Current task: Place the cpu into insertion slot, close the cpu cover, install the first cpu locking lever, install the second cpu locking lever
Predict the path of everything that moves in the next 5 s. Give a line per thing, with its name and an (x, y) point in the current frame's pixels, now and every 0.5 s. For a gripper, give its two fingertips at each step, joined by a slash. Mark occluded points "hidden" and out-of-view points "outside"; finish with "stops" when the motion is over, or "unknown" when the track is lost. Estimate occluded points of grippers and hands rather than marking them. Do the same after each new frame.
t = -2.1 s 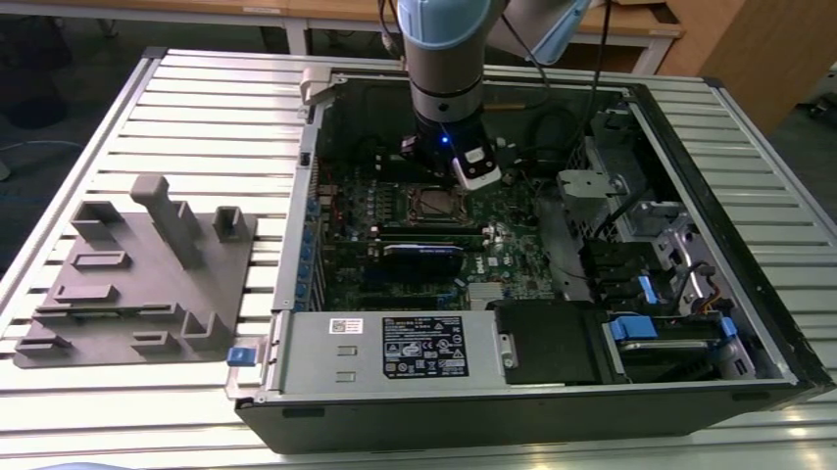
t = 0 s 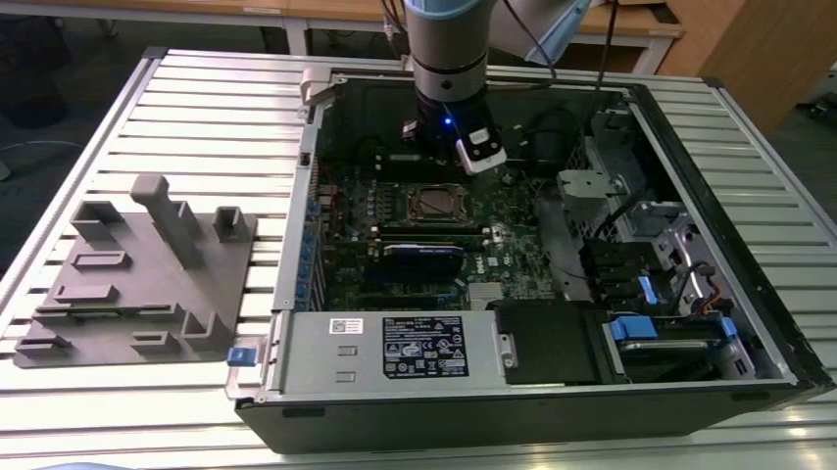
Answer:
gripper: (452, 171)/(452, 171) (452, 171)/(452, 171) (446, 175)/(446, 175) (441, 181)/(440, 181) (439, 183)/(439, 183) (439, 184)/(439, 184) (440, 188)/(439, 188) (440, 192)/(439, 192) stops

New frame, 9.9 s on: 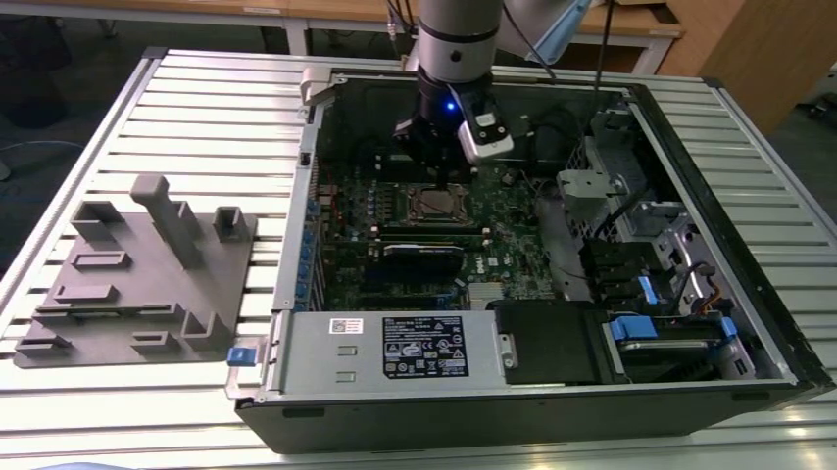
gripper: (443, 185)/(442, 185) (444, 187)/(443, 187) (445, 190)/(445, 190) (447, 194)/(446, 194) (447, 197)/(447, 197) (447, 198)/(447, 198) stops

